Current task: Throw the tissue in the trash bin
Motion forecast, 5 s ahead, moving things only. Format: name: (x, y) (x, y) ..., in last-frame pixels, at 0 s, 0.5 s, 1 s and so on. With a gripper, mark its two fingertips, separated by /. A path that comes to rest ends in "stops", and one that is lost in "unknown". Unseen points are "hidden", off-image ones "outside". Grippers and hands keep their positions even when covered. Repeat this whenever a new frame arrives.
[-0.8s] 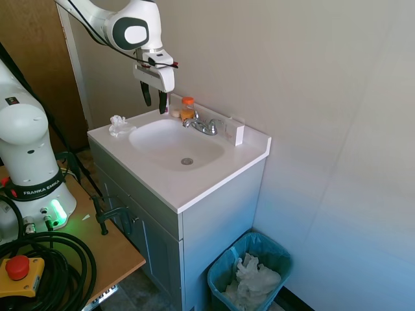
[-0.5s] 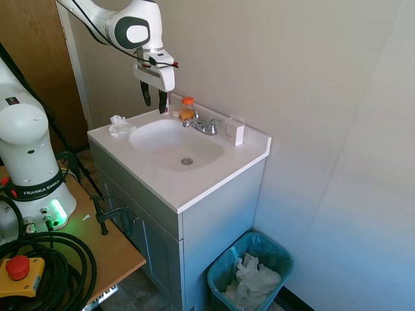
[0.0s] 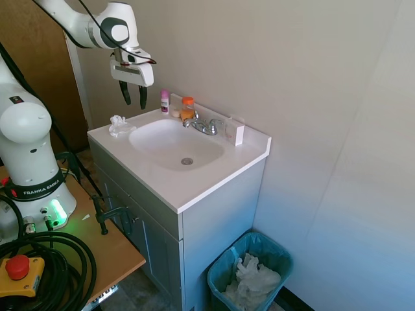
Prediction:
crumpled white tissue: (121, 126) (121, 126) (121, 127) (121, 127) (121, 127) (123, 127) (127, 124) (153, 105) (180, 86) (216, 99) (250, 134)
black two-finger robot gripper: (129, 105)/(143, 110) (113, 115)/(128, 117) (112, 120)/(124, 122) (111, 124)/(121, 126) (111, 127)/(118, 129) (115, 128)/(117, 129) (120, 124)/(122, 125) (146, 98)/(148, 99) (172, 73)/(174, 74) (208, 84)/(209, 85) (243, 116)/(244, 117)

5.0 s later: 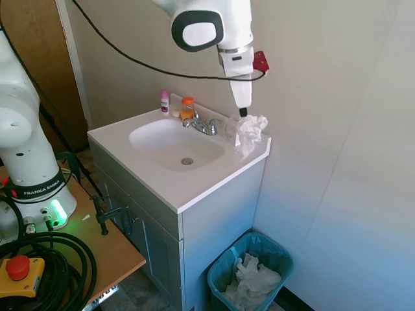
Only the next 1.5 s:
crumpled white tissue: (250, 134) (265, 169) (260, 209) (253, 250)
black two-finger robot gripper: (243, 116)/(244, 117) (259, 149)/(260, 151) (261, 154)/(262, 159) (262, 156)/(264, 166)

